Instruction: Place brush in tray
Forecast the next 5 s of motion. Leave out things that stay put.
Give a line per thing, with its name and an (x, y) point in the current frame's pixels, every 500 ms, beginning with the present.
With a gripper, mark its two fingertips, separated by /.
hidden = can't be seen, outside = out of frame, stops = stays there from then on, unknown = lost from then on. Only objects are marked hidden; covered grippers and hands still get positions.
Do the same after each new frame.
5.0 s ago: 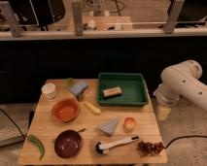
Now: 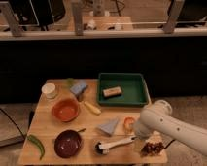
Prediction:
white dish brush with black bristles: (116, 144) (116, 144) (116, 144) (116, 144) (116, 144) (116, 144) (116, 145) (119, 147) (121, 141) (123, 134) (125, 128)
robot's right gripper: (135, 150)/(128, 125) (136, 151)/(130, 127) (135, 148)/(130, 129) (133, 151)/(128, 129) (134, 153)/(127, 129) (124, 156)/(116, 135) (120, 150)/(118, 143) (120, 147)/(119, 145) (125, 140)/(124, 138) (125, 136)/(125, 135) (127, 127)/(127, 126)

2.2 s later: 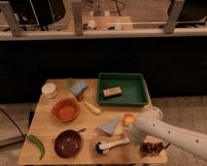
white dish brush with black bristles: (116, 144) (116, 144) (117, 147) (120, 144) (121, 138) (123, 132) (125, 127) (125, 123) (125, 119) (126, 114) (126, 110)
robot's right gripper: (130, 155)/(122, 131) (122, 154)/(116, 139) (120, 147)/(119, 144) (122, 145)/(122, 143) (125, 138)/(124, 137) (126, 133)/(126, 131) (128, 127)/(127, 125) (127, 119)/(127, 118) (128, 116)/(127, 114) (128, 111)/(127, 110) (126, 106)/(125, 104)

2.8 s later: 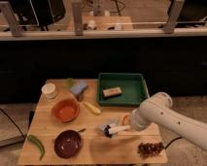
white dish brush with black bristles: (125, 128) (125, 124) (125, 120) (126, 116) (126, 112) (126, 108) (127, 104) (127, 100) (127, 96) (128, 92) (128, 88)
robot's right gripper: (127, 127)/(127, 126) (127, 123)/(127, 121) (128, 118)/(127, 117) (127, 112)/(127, 111) (126, 107)/(125, 105) (126, 102)/(125, 101) (125, 99)/(124, 98) (127, 94)/(126, 93) (127, 91)/(127, 89) stops

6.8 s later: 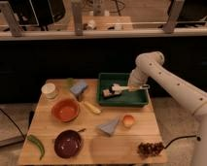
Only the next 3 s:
white dish brush with black bristles: (129, 88) (126, 88) (123, 88) (122, 87) (123, 86) (123, 91) (125, 97)
robot's right gripper: (128, 90)/(128, 88) (126, 87)/(125, 86) (123, 89)/(122, 87) (123, 89)/(121, 87) (126, 93)/(120, 81) (127, 96)/(119, 80) (128, 95)/(119, 79)

